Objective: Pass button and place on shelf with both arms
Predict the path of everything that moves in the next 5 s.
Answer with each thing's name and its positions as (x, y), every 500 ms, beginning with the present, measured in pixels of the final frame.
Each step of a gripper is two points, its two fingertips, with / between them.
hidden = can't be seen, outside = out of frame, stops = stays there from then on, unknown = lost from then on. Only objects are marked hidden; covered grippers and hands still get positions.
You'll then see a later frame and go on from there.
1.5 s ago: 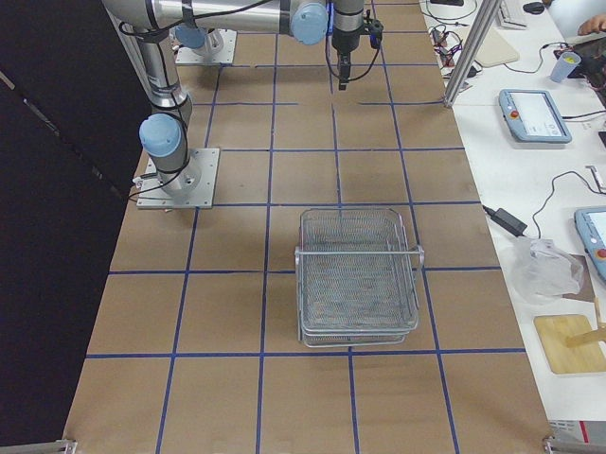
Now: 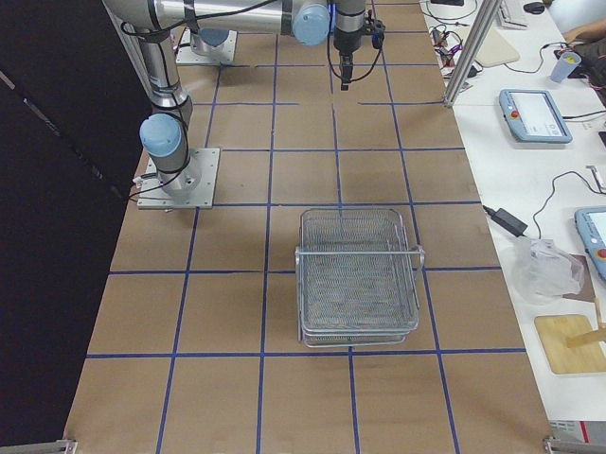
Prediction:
robot's left gripper: outside (344, 10)/(327, 12) (338, 15)/(322, 16) (333, 18)/(324, 19) (337, 16)/(330, 17) (346, 20)/(337, 21) (353, 37)/(343, 37) (357, 47)/(346, 48) (354, 47)/(344, 48) (348, 50)/(337, 50) (344, 51)/(333, 51)
robot's right gripper: (343, 70)/(344, 90) (343, 71)/(344, 90) (343, 71)/(344, 90) (343, 71)/(344, 90) (342, 71)/(344, 90) (350, 53)/(352, 73) (342, 39)/(350, 60) (334, 29)/(352, 48) (329, 31)/(356, 43) (324, 47)/(354, 49) (320, 50)/(349, 51)

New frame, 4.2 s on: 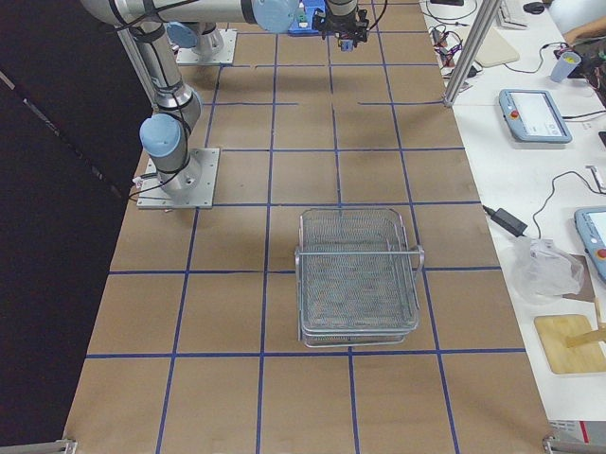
red and blue push button: (347, 42) (342, 43) (338, 44) (333, 43) (328, 41) (326, 42) (325, 46) (324, 47) (323, 45) stops
robot's left gripper: (352, 47)/(341, 48) (346, 51)/(335, 51) (344, 50)/(333, 50) (341, 50)/(329, 50) (336, 48)/(324, 48) (331, 46)/(319, 46) (330, 44)/(318, 44) (329, 42)/(317, 42) (329, 39)/(317, 39) stops
robot's right gripper: (326, 38)/(355, 45) (322, 49)/(352, 51) (318, 50)/(348, 52) (313, 47)/(342, 51) (313, 42)/(342, 45) (318, 41)/(339, 42) (319, 44)/(336, 45) (317, 44)/(335, 45) (316, 42)/(333, 45) (313, 39)/(328, 41) (313, 37)/(327, 40)

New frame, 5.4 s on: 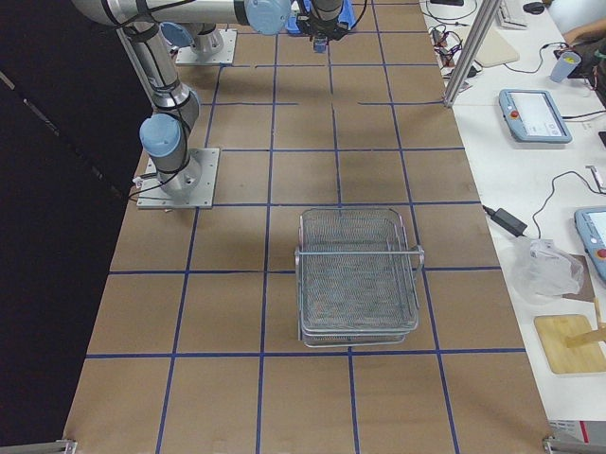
red and blue push button: (320, 42) (333, 94) (347, 145) (355, 187) (352, 207) (350, 226) (349, 233) stops
robot's left gripper: (333, 34)/(316, 35) (336, 26)/(320, 29) (344, 12)/(329, 19) (339, 4)/(327, 15) outside/(325, 7) outside/(322, 3) outside stops
robot's right gripper: (313, 38)/(327, 41) (319, 62)/(334, 66) (344, 141)/(359, 145) (349, 187)/(365, 191) (348, 224)/(364, 229) (344, 233)/(360, 239) (335, 210)/(357, 223) (330, 160)/(356, 177) (326, 90)/(344, 108) (329, 58)/(338, 75) (334, 56)/(339, 75)

